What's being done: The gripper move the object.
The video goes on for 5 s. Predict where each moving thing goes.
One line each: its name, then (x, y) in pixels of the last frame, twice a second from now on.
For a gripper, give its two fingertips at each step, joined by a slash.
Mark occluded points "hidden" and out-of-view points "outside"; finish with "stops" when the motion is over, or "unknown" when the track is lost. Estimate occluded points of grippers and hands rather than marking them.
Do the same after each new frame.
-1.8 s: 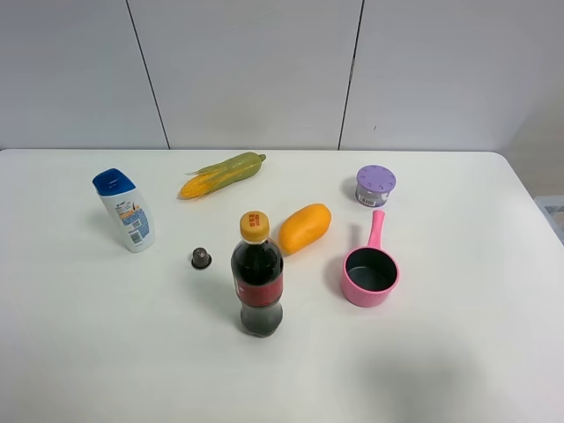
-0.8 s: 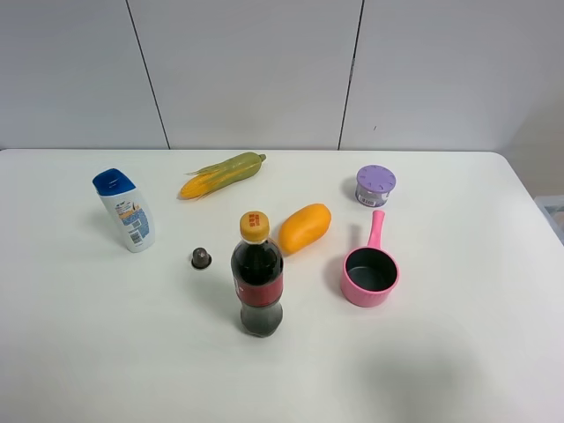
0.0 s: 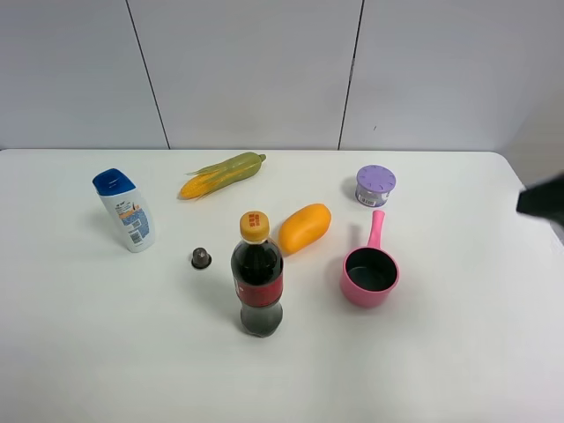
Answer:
orange mango: (305, 228) (305, 228) (305, 228) (305, 228) (305, 228) (305, 228) (305, 228) (304, 227) (300, 183) (263, 131) (186, 146)
black gripper: outside outside (276, 130)/(344, 146) (271, 186)/(337, 200) (278, 209)/(341, 226) (280, 209)/(337, 231) (280, 216)/(333, 239) (281, 224)/(325, 243) (279, 190)/(317, 195) (246, 152)/(281, 138) (179, 172)/(205, 148)

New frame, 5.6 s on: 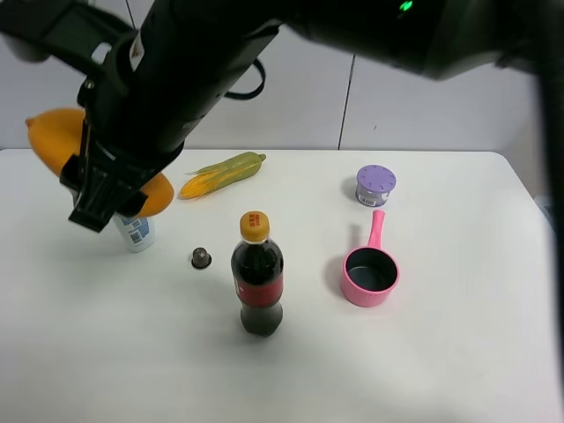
orange mango: (100, 163) (110, 269) (122, 305) (141, 315) (144, 319) stops
black gripper: (104, 194)/(119, 160) (111, 297)/(123, 267) (122, 330)/(132, 300) (142, 339)/(149, 308) (144, 342)/(152, 311) (144, 345)/(152, 309) (142, 351)/(153, 294) (150, 313)/(170, 258) (244, 182)/(290, 139) (378, 88)/(438, 54) outside

